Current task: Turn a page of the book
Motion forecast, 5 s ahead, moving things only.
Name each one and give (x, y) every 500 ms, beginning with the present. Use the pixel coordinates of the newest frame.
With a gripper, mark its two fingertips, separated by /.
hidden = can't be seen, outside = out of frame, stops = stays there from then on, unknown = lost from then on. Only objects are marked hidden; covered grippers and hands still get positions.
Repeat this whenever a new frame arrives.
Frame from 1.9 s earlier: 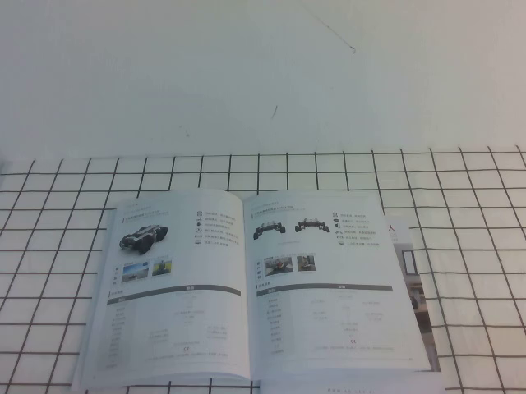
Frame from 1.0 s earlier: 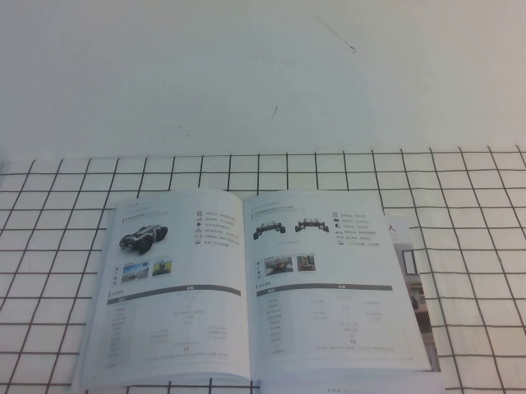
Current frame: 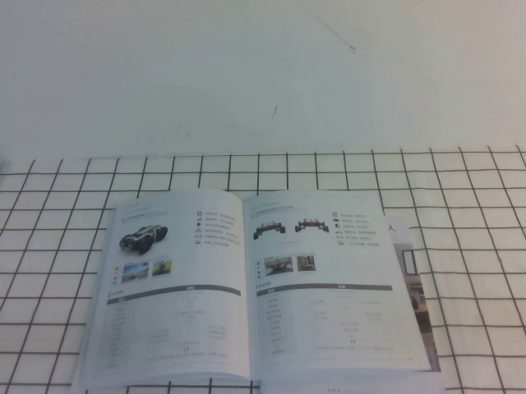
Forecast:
robot's left gripper: outside outside outside outside outside outside (157, 201)/(157, 201) (221, 250)/(221, 250) (220, 287)/(220, 287) (218, 306)/(218, 306) (218, 307)/(218, 307)
robot's right gripper: outside outside outside outside outside outside outside (434, 213)/(438, 213) (386, 261)/(404, 263) (388, 278)/(408, 279) (378, 282)/(398, 284)

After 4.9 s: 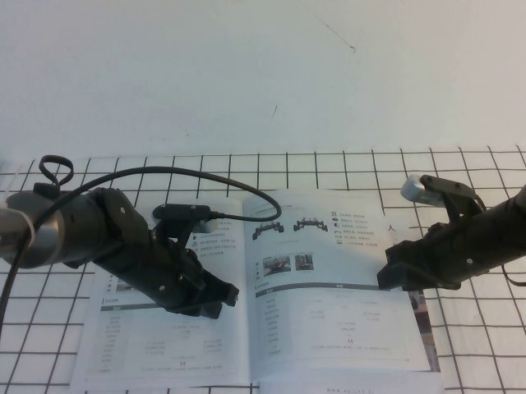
robot's left gripper: (218, 307)/(218, 307) (218, 307)/(218, 307) (218, 307)/(218, 307) (218, 307)/(218, 307) (218, 308)/(218, 308) (218, 311)/(219, 311) (218, 311)/(218, 311) (218, 312)/(218, 312) (223, 302)/(223, 302) (249, 282)/(249, 282) (255, 292)/(255, 292)
robot's right gripper: (381, 282)/(400, 284) (375, 280)/(397, 281) (371, 283)/(393, 284) (352, 288)/(371, 289) (339, 280)/(357, 282) (376, 265)/(401, 260) (371, 288)/(396, 284) (343, 292)/(368, 287) (333, 293)/(358, 290) stops

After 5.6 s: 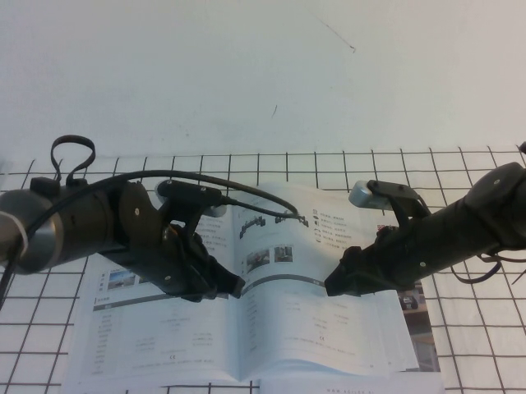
open white book: (238, 286) (238, 287) (238, 288) (237, 288) (232, 287) (228, 287) (220, 284) (226, 284) (231, 283) (235, 281) (236, 280)
robot's left gripper: (219, 282)/(219, 282) (209, 297)/(209, 297) (207, 300)/(207, 300) (207, 300)/(207, 300) (207, 300)/(207, 300) (210, 313)/(210, 313) (216, 317)/(216, 317) (216, 318)/(216, 318) (224, 303)/(224, 303) (199, 246)/(199, 246) (128, 300)/(128, 300)
robot's right gripper: (329, 289)/(354, 288) (337, 284)/(364, 280) (360, 257)/(390, 249) (361, 289)/(392, 282) (353, 287)/(383, 283) (354, 286)/(378, 283) (331, 281)/(353, 281) (310, 269)/(330, 273) (303, 270)/(322, 273) (365, 241)/(390, 234) (370, 278)/(399, 273)

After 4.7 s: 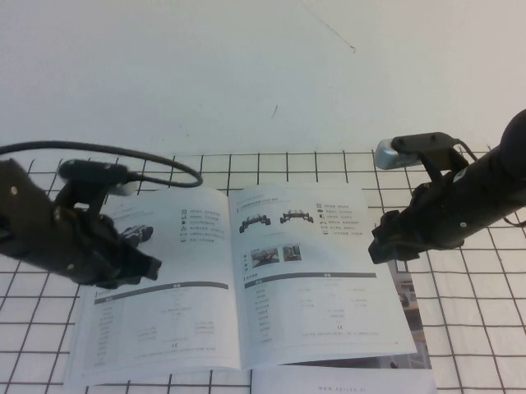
robot's left gripper: (147, 268)/(147, 268) (131, 310)/(131, 310) (134, 321)/(134, 321) (135, 320)/(135, 320) (135, 320)/(135, 320) (135, 320)/(135, 320) (135, 320)/(135, 320) (136, 319)/(136, 319) stops
robot's right gripper: (376, 252)/(402, 245) (354, 284)/(383, 282) (353, 277)/(381, 275) (356, 274)/(385, 270) (335, 278)/(361, 274) (309, 266)/(333, 264) (364, 262)/(392, 254) (357, 282)/(385, 277) (329, 273)/(356, 272) (330, 265)/(356, 261) (344, 264)/(371, 261)

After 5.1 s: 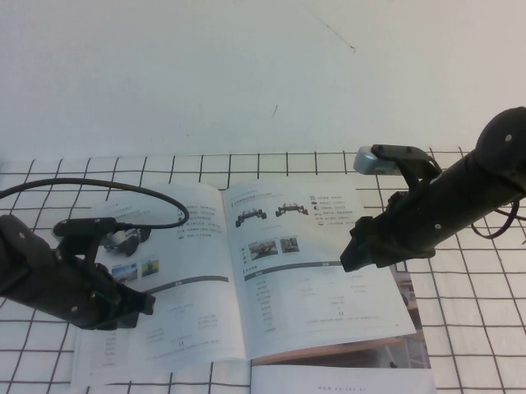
robot's left gripper: (141, 317)/(141, 317) (143, 317)/(143, 317) (143, 317)/(143, 317) (143, 317)/(143, 317) (143, 317)/(143, 317) (143, 318)/(144, 318) (144, 317)/(144, 317) (155, 313)/(155, 313) (204, 241)/(204, 241) (270, 241)/(270, 241) (231, 263)/(231, 263)
robot's right gripper: (347, 262)/(374, 259) (359, 262)/(383, 258) (361, 272)/(385, 267) (362, 272)/(387, 265) (356, 252)/(382, 244) (358, 262)/(383, 254) (327, 262)/(350, 257) (319, 263)/(340, 258) (351, 234)/(376, 224) (369, 240)/(396, 231) (367, 260)/(393, 252)

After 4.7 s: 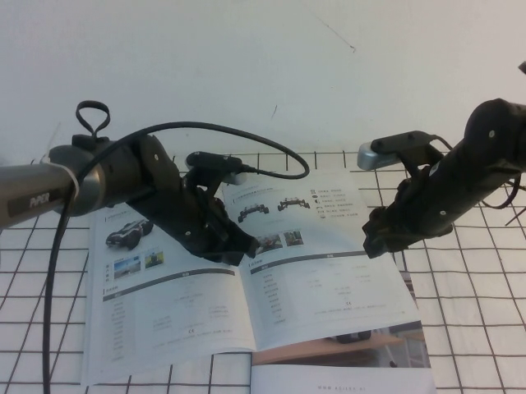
open white book: (241, 267) (237, 269) (237, 269) (237, 269) (237, 269) (229, 267) (222, 263) (221, 261) (233, 254) (195, 248) (192, 245)
robot's left gripper: (249, 255)/(249, 255) (232, 270)/(232, 270) (235, 269)/(235, 269) (235, 269)/(235, 269) (235, 269)/(235, 269) (236, 269)/(236, 269) (236, 270)/(236, 270) (237, 270)/(237, 270) (249, 241)/(249, 241) (253, 186)/(253, 186) (232, 165)/(232, 165)
robot's right gripper: (371, 249)/(398, 240) (362, 258)/(389, 251) (350, 262)/(376, 258) (352, 257)/(378, 252) (355, 256)/(381, 250) (337, 255)/(361, 251) (307, 248)/(329, 248) (293, 242)/(313, 244) (288, 244)/(306, 247) (283, 242)/(301, 245) (277, 230)/(294, 235)

